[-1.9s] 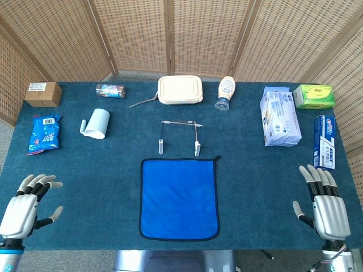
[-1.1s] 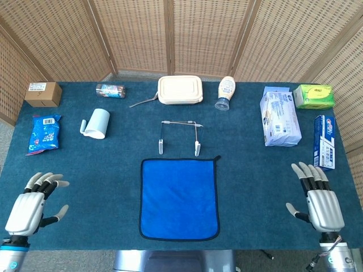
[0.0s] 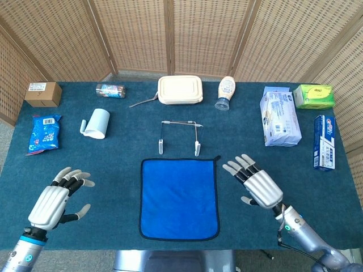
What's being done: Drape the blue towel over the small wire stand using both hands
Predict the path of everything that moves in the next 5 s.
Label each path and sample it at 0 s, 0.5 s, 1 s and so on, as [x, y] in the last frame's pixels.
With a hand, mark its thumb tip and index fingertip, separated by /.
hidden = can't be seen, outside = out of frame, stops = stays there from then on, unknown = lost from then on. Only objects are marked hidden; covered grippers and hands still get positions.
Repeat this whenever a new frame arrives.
left hand: [89, 205]/[94, 185] [92, 206]/[98, 186] [93, 206]/[98, 187] [91, 206]/[96, 187] [89, 206]/[94, 186] [88, 206]/[92, 186] [85, 207]/[88, 188] [86, 207]/[90, 188] [91, 206]/[97, 189] [113, 201]/[124, 180] [130, 200]/[146, 180]
right hand: [242, 198]/[223, 166] [230, 197]/[208, 169] [224, 197]/[201, 171] [220, 196]/[195, 171] [215, 195]/[189, 170] [210, 196]/[183, 173] [203, 194]/[181, 179] [203, 196]/[193, 191] stops

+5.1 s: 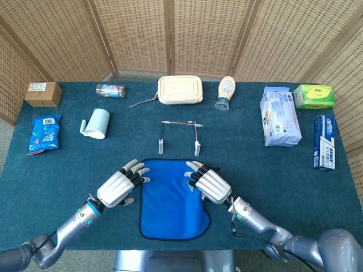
blue towel: [175, 199] [175, 199] [175, 199] [176, 199] [176, 198] [178, 197] [178, 196] [178, 194] [177, 190] [175, 176] [176, 153]
left hand: [133, 199]/[150, 180] [139, 203]/[157, 184] [141, 203]/[159, 184] [145, 201]/[163, 182] [150, 197]/[166, 182] [157, 196]/[163, 192] [155, 195]/[158, 191] [151, 192]/[155, 187] [149, 186]/[154, 180] [145, 171]/[150, 163] [145, 149]/[151, 141]
right hand: [202, 195]/[192, 190] [202, 194]/[193, 190] [203, 194]/[193, 189] [204, 193]/[194, 189] [204, 192]/[195, 188] [207, 191]/[197, 186] [206, 191]/[196, 186] [204, 190]/[195, 184] [204, 184]/[193, 178] [205, 168]/[195, 161] [205, 146]/[195, 136]

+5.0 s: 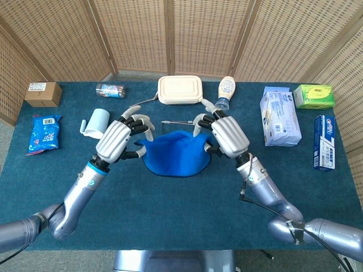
blue towel: [176, 153] [177, 139] [177, 125] [179, 121] [181, 122] [180, 125] [177, 127] [175, 129] [176, 128] [179, 129] [180, 131]
left hand: [145, 149]/[151, 141] [148, 134]/[154, 125] [150, 118]/[155, 109] [152, 113]/[156, 104] [154, 114]/[158, 106] [152, 118]/[156, 110] [147, 119]/[151, 111] [144, 121]/[148, 113] [144, 120]/[147, 113] [147, 122]/[150, 114] [147, 125]/[151, 114]
right hand: [205, 146]/[195, 136] [205, 131]/[196, 121] [206, 117]/[197, 107] [206, 112]/[197, 103] [206, 113]/[199, 104] [206, 116]/[199, 107] [205, 119]/[197, 109] [205, 121]/[198, 112] [209, 122]/[201, 113] [212, 123]/[204, 114] [213, 125]/[205, 114]

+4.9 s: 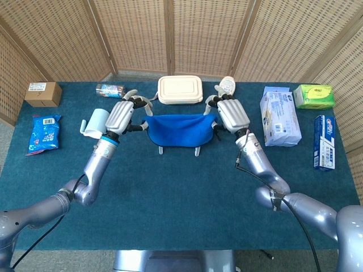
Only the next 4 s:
left hand: [147, 124]/[151, 116] [147, 127]/[152, 107] [146, 130]/[151, 94] [145, 130]/[147, 91] [142, 130]/[145, 91] [141, 129]/[142, 89] [128, 136]/[126, 95] [97, 167]/[91, 125] [78, 185]/[70, 144]
right hand: [213, 124]/[205, 115] [213, 129]/[205, 112] [214, 133]/[204, 107] [216, 133]/[205, 99] [217, 133]/[207, 97] [223, 135]/[212, 99] [235, 138]/[227, 99] [255, 153]/[253, 112] [267, 163]/[268, 120]

